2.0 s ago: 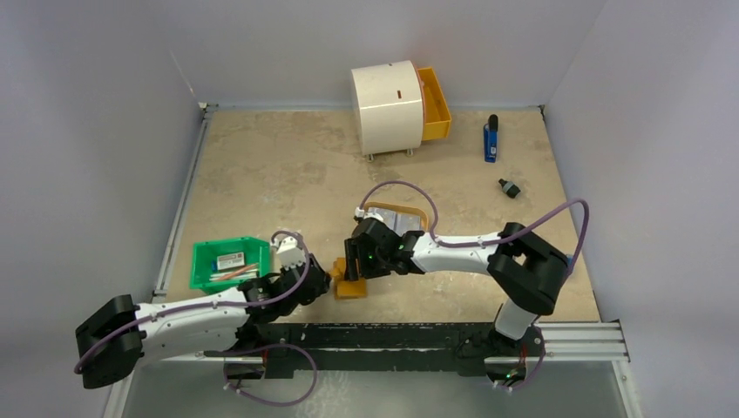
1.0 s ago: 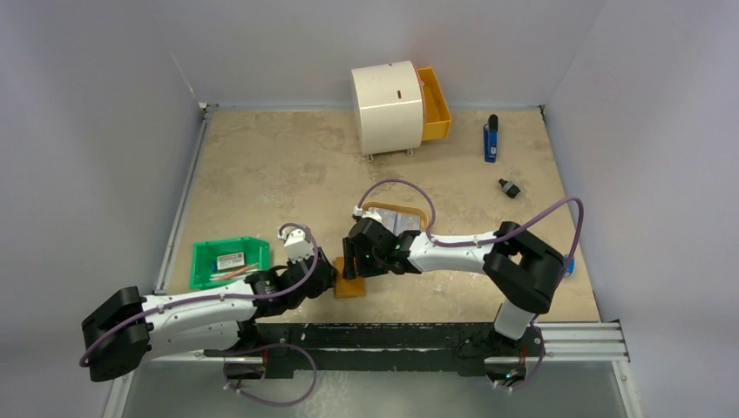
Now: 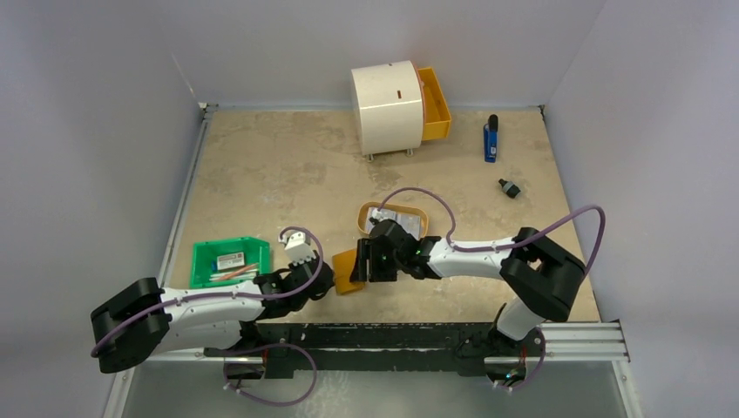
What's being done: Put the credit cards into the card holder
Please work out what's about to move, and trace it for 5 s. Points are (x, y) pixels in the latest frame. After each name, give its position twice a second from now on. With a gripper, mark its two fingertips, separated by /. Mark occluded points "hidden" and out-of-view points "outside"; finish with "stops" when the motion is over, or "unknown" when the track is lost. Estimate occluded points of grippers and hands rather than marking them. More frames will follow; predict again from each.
orange card holder: (350, 270) (351, 269) (352, 267) (362, 214) (400, 148) (412, 140) stops
robot's left gripper: (330, 272)/(332, 272) (332, 271)/(333, 271) (331, 272)/(333, 271) (306, 224)/(321, 218) (316, 170)/(339, 163) (367, 162)/(394, 161) (385, 158)/(411, 156) (381, 153)/(403, 143) (383, 140)/(403, 127) (387, 149)/(409, 136) (393, 145)/(407, 137)
robot's right gripper: (351, 279)/(369, 279) (350, 281)/(361, 282) (351, 282)/(352, 282) (367, 226)/(369, 226) (414, 155)/(416, 154) (428, 142)/(429, 141) stops

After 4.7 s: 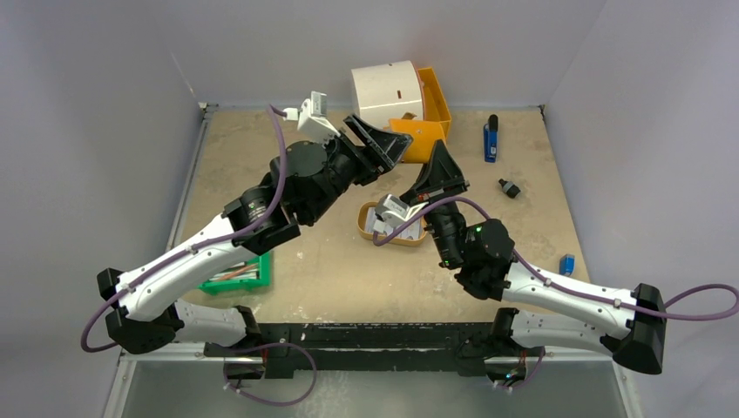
orange card holder: (416, 141) (416, 142) (374, 151) (351, 218) (361, 258) (346, 259) (341, 254) (346, 239) (355, 210) (361, 194) (367, 192)
robot's left gripper: (390, 147)/(409, 137) (400, 140)/(405, 138) (374, 146)/(377, 145) (328, 213)/(331, 216) (344, 247)/(345, 252) (336, 252)/(336, 258) (330, 251)/(330, 257) (325, 222)/(330, 251) (318, 207)/(327, 228) (362, 192)/(367, 207) (364, 189)/(365, 197)
robot's right gripper: (432, 142)/(434, 141) (431, 143)/(433, 142) (402, 167)/(433, 131) (401, 245)/(417, 195) (358, 276)/(362, 232) (366, 261)/(366, 224) (357, 263)/(350, 236) (354, 250)/(353, 247) (372, 220)/(372, 217) (369, 202)/(369, 200) (375, 200)/(375, 199)

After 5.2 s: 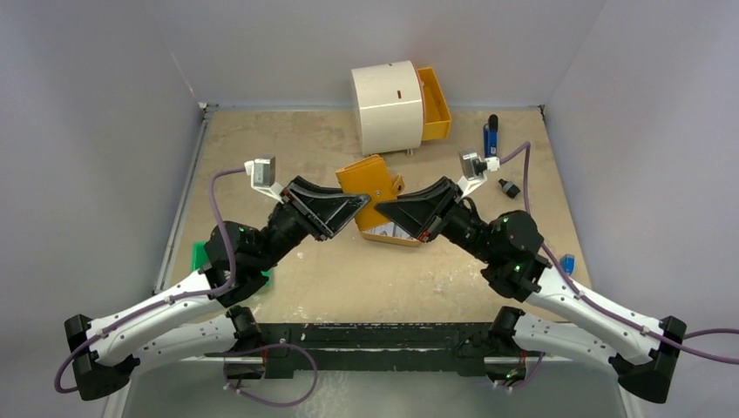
orange card holder: (369, 193) (364, 195) (347, 194) (348, 203) (350, 204) (351, 204) (350, 206) (351, 205) (359, 205) stops
robot's left gripper: (368, 191)/(369, 196) (360, 193)/(361, 194) (344, 193)/(346, 193) (346, 201)/(348, 201) (347, 203)/(350, 203) (348, 203)/(351, 203) (348, 203)/(350, 203) (347, 203)/(349, 203) (356, 202)/(358, 203) stops
robot's right gripper: (377, 201)/(377, 200) (377, 209)/(381, 199) (393, 192)/(405, 185) (365, 197)/(379, 193) (370, 194)/(377, 192) (371, 198)/(377, 196) (373, 199)/(374, 199) (385, 205)/(385, 205) (378, 211)/(378, 211) (372, 211)/(372, 211) (370, 210)/(370, 210)

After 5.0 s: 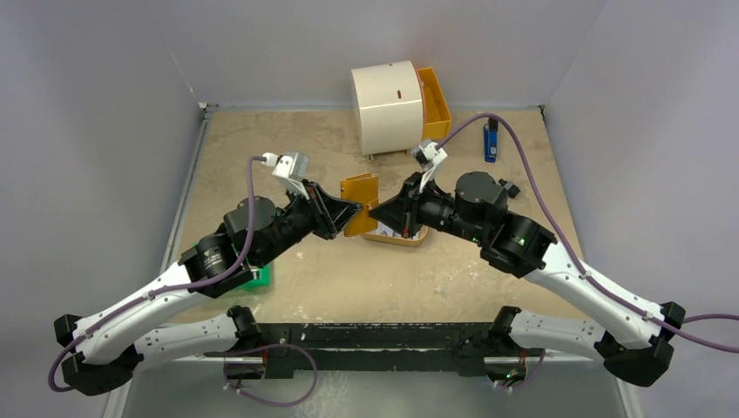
orange card holder: (360, 204) (350, 202) (341, 197) stops
robot's left gripper: (359, 204)/(361, 205) (345, 200)/(348, 201) (337, 194)/(340, 195) stops
robot's right gripper: (370, 210)/(370, 210) (368, 215)/(373, 210) (367, 206)/(378, 199) (357, 199)/(368, 193) (360, 194)/(367, 191) stops

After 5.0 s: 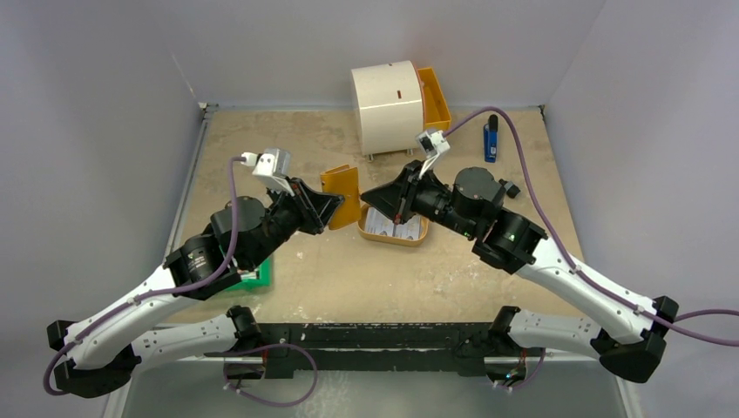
robot's right gripper: (362, 194)/(362, 194) (360, 194)/(360, 194) (357, 194)/(357, 194) (355, 193)/(355, 193) (354, 194)/(354, 194) (354, 194)/(354, 194) (351, 193)/(351, 193) stops

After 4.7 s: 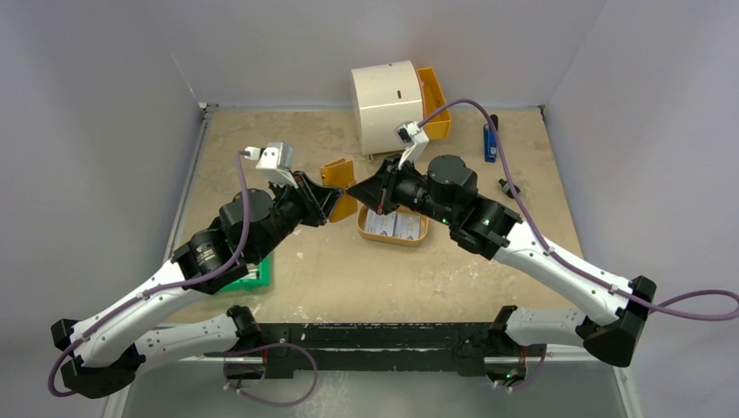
orange card holder: (339, 191) (340, 189) (340, 189) (337, 193) (341, 202) (347, 208) stops
robot's left gripper: (343, 192)/(346, 193) (343, 191)/(346, 192) (345, 191)/(348, 191) (339, 192)/(341, 192) (340, 204)/(342, 205) (346, 207)/(348, 208) stops
robot's right gripper: (348, 190)/(348, 190) (347, 188)/(347, 188) (347, 189)/(347, 189) (349, 203)/(361, 195) (373, 226)/(385, 210) (365, 222)/(374, 206) (359, 215)/(371, 201) (363, 204)/(376, 192) (353, 204)/(367, 192) (374, 211)/(384, 194) (360, 235)/(364, 217)

